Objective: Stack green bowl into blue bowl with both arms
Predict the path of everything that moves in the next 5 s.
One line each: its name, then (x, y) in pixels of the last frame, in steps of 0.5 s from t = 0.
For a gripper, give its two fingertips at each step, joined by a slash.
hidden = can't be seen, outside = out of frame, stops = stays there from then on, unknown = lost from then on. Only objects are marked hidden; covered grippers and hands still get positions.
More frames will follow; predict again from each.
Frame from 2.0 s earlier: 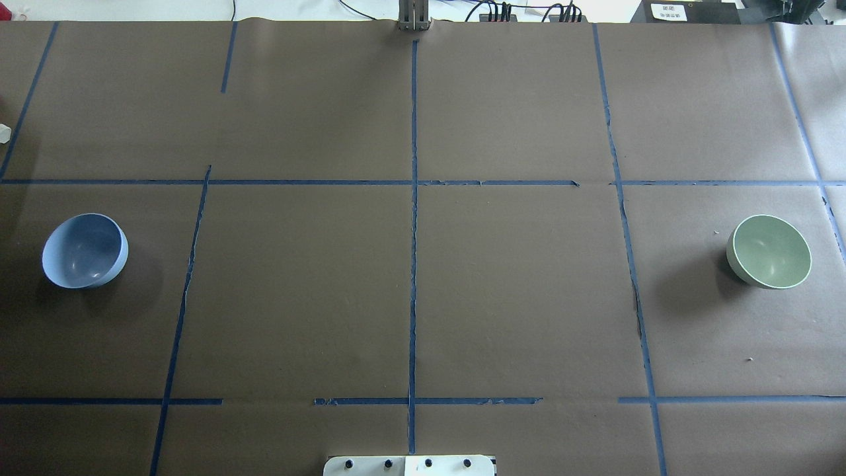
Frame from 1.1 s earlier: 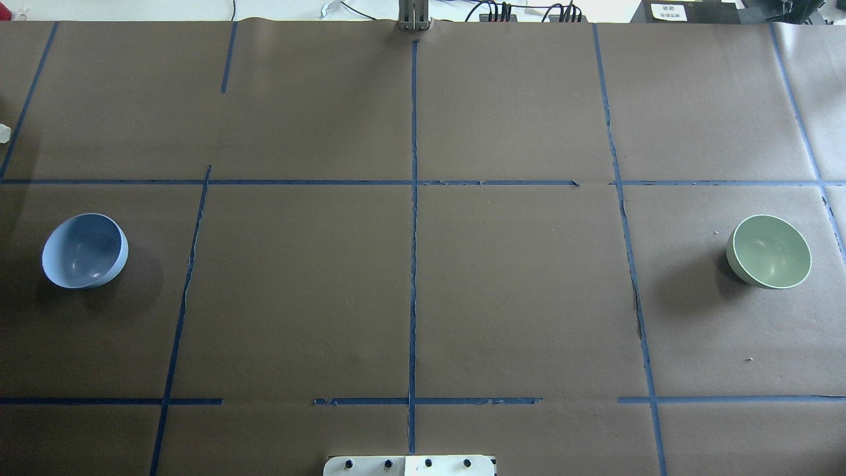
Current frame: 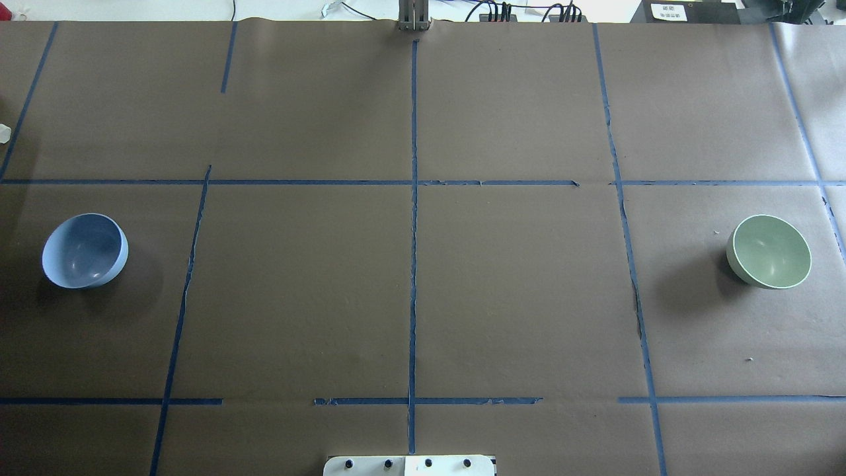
blue bowl: (85, 251) (85, 251) (85, 251) (85, 251) (88, 251) (92, 251) (141, 218) (288, 190) (347, 209) (392, 235) (410, 246)
robot's left gripper: outside outside outside/(19, 247) (16, 256)/(63, 250) (31, 259)/(66, 255) (57, 257)/(60, 257) (108, 231)/(111, 230) (244, 199)/(246, 198) (344, 245)/(346, 244) (372, 261)/(375, 260) (366, 263)/(390, 250)

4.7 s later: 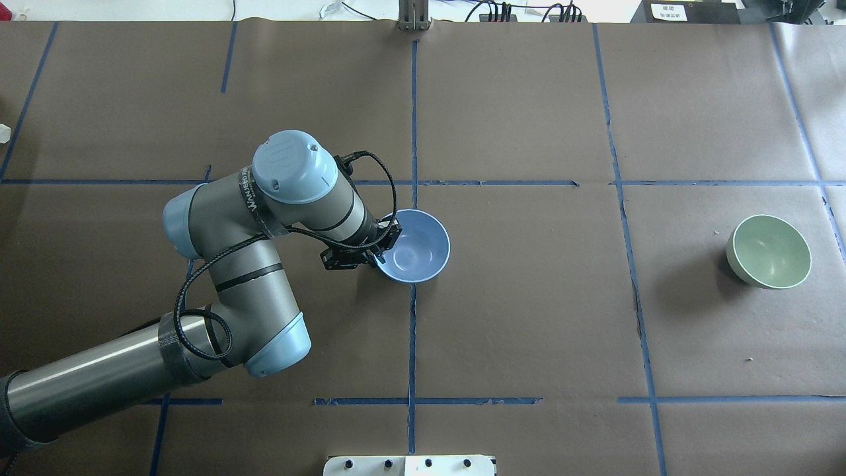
green bowl: (769, 251) (769, 251) (769, 251) (769, 251) (769, 251) (769, 251) (769, 251) (750, 235) (666, 192) (531, 170) (430, 197)
robot's left gripper: (375, 261)/(378, 260) (344, 251)/(383, 229) (251, 217)/(306, 192) (157, 222)/(218, 206) (72, 220)/(137, 212) (41, 213)/(107, 206) (41, 213)/(107, 207) (42, 214)/(108, 207) (34, 218)/(100, 214) outside/(57, 219) outside/(42, 208)
robot's right gripper: outside outside outside (821, 201)/outside (789, 218)/(834, 218) (776, 235)/(818, 237) (783, 244)/(807, 246) (774, 240)/(776, 241) (692, 194)/(693, 194) (550, 180)/(552, 181) (454, 213)/(456, 214)

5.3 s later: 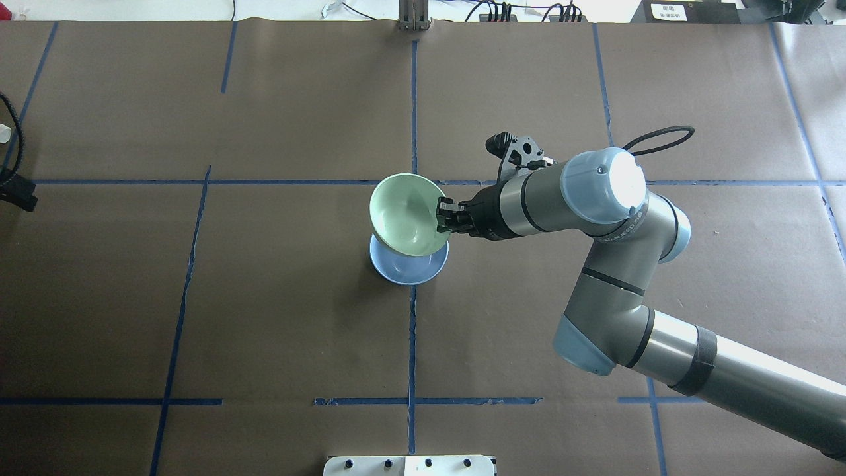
green bowl: (410, 214) (404, 235) (407, 244) stops
robot's left gripper: outside/(29, 203) outside outside outside outside outside stops
robot's right gripper: (441, 226)/(443, 226) (437, 243)/(440, 244) (424, 232)/(455, 242) (455, 197)/(500, 211) (576, 167)/(626, 169) (739, 170)/(788, 163) outside outside outside stops

